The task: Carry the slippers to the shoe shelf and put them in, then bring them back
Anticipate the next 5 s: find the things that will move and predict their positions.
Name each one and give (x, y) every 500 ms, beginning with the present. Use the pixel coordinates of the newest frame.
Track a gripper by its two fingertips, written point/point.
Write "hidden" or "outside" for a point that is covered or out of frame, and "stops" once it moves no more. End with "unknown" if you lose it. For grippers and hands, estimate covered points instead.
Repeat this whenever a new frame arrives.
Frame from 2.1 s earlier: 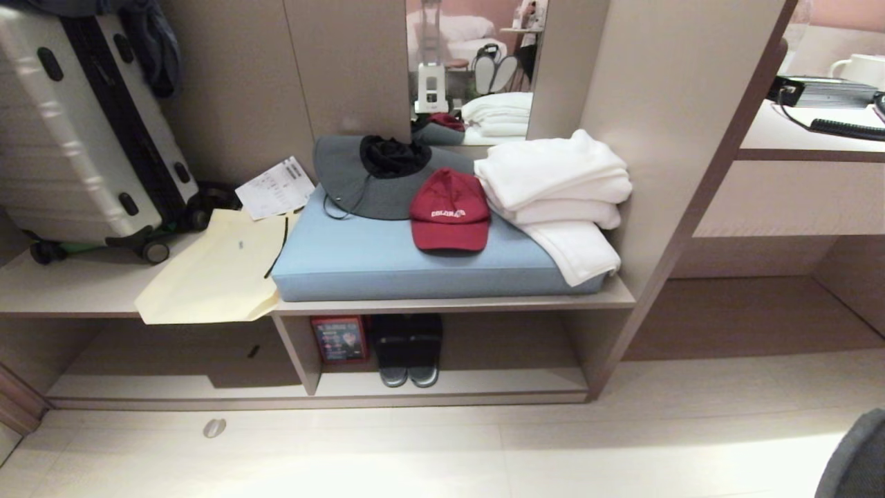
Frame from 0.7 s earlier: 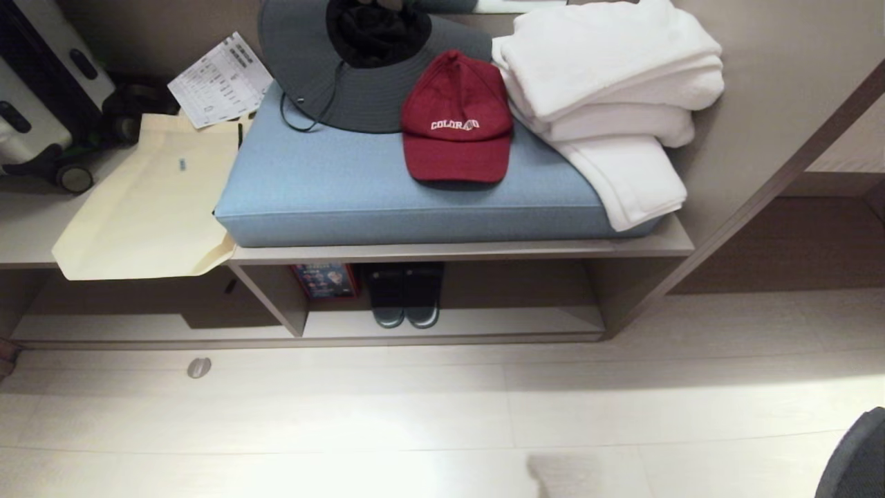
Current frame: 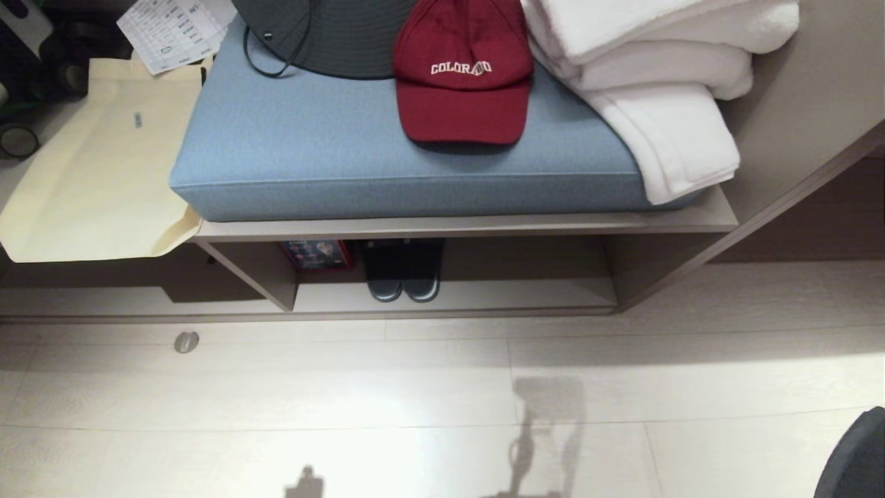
dark grey fabric slipper: (857, 461) (857, 460) (857, 460) (857, 459) (857, 459) (856, 459) (868, 465) (869, 420) (769, 387) (696, 290) (675, 228)
dark grey fabric slipper: hidden hidden hidden hidden hidden hidden hidden hidden (832, 353) (770, 275) (741, 218)
robot's right gripper: outside outside outside outside outside outside outside outside (775, 356)/(777, 355) (723, 262)/(725, 262) (706, 202)/(709, 202)

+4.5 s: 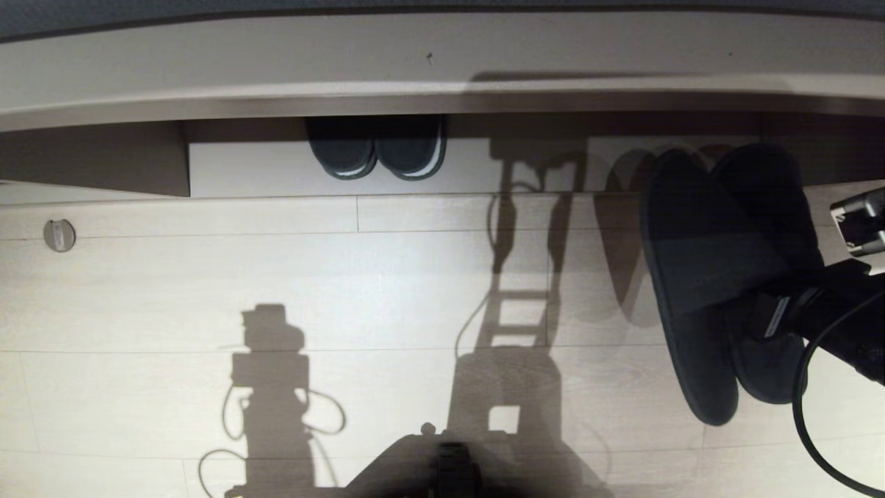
dark grey fabric slipper: (694, 284) (673, 224) (653, 170) (634, 145) (616, 124) (603, 126) (586, 130) stops
dark grey fabric slipper: (767, 270) (739, 214) (711, 163) (691, 141) (675, 121) (686, 119) (697, 118) stops
robot's right gripper: (721, 256)/(724, 256) (705, 200)/(707, 199) (685, 131)/(687, 131) (666, 97)/(668, 97) (659, 66)/(661, 66) (630, 78)/(661, 70) (616, 89)/(672, 72) (621, 99)/(689, 78) (631, 131)/(704, 108) (618, 129)/(651, 117) (604, 89)/(607, 89)

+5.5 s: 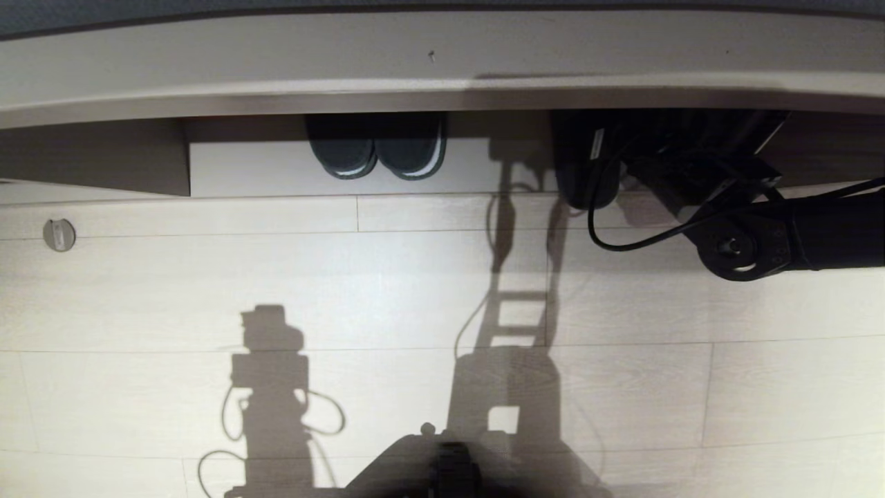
dark grey fabric slipper: (586, 130) (605, 128) (622, 127) stops
robot's right gripper: (607, 98)/(609, 97) (627, 90)/(629, 89) (635, 86)/(637, 85) (635, 95)/(637, 94) (652, 147)/(654, 146) (797, 210)/(801, 209) outside outside outside outside outside

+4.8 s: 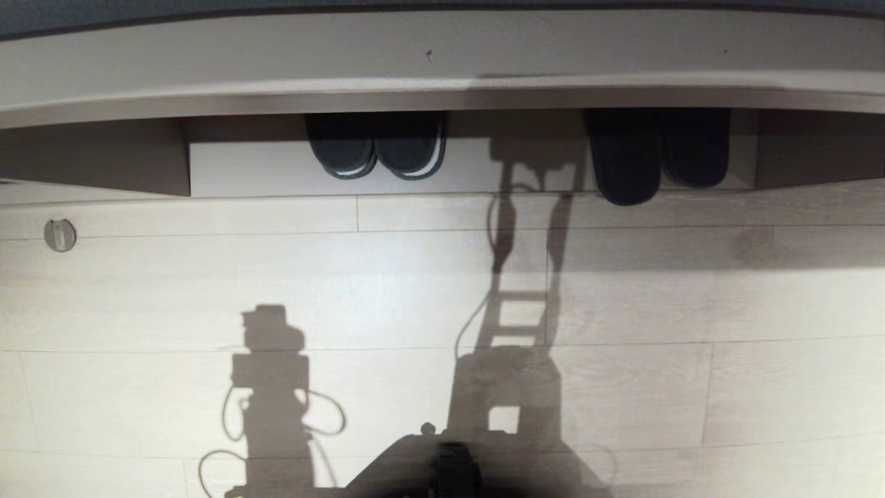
dark grey fabric slipper: (624, 127) (624, 127) (624, 127) (624, 127) (624, 127) (624, 127) (625, 120) (622, 133) (681, 218) (770, 328) (835, 423)
dark grey fabric slipper: (697, 118) (697, 118) (697, 118) (697, 118) (697, 118) (697, 118) hidden hidden (758, 180) (819, 228) hidden
robot's right gripper: outside (763, 272)/(766, 271) (694, 191)/(715, 184) (678, 150)/(744, 133) (646, 106)/(725, 91) (628, 78)/(708, 69) (639, 59)/(679, 56) (650, 69)/(653, 69) (676, 175)/(679, 175) (884, 254)/outside outside

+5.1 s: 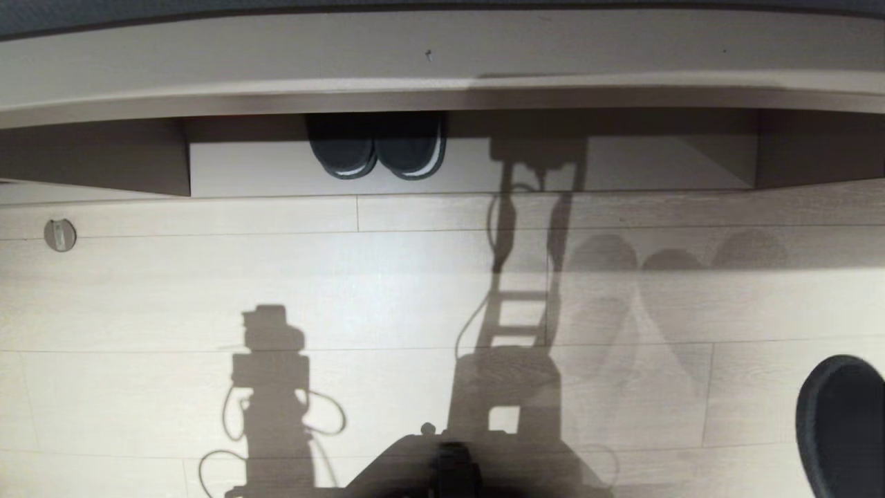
dark grey fabric slipper: (843, 436) (802, 462) stops

